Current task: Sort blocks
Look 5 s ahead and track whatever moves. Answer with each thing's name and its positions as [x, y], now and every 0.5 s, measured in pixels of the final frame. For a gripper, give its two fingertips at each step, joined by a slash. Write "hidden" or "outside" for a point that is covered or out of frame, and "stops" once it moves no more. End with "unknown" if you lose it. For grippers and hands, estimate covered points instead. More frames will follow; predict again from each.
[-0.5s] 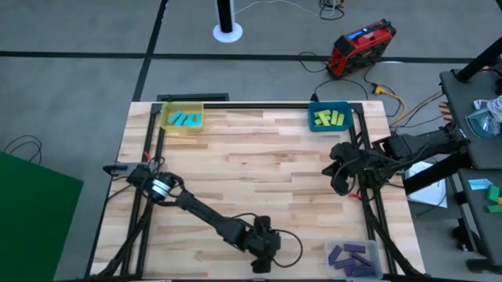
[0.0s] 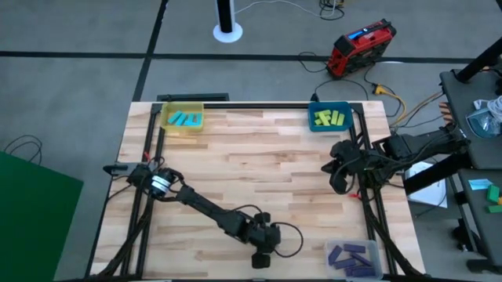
left gripper: [267, 233]/[264, 240] [231, 182]/[227, 187] [196, 132]/[190, 135] [183, 112]/[175, 114] [185, 113]/[175, 115] [195, 132]/[194, 144] [176, 136]/[174, 154] [162, 133]/[161, 151] [181, 154]/[177, 170] [187, 148]/[188, 163] [197, 147]/[198, 161]
right gripper: [321, 168]/[322, 170] [314, 162]/[315, 164] [308, 156]/[309, 158] [301, 153]/[302, 156] [294, 153]/[295, 155] [280, 148]/[280, 151] [288, 131]/[288, 133] [316, 137]/[316, 139] [329, 157]/[329, 159] [339, 157]/[339, 159] [336, 157]/[337, 160]

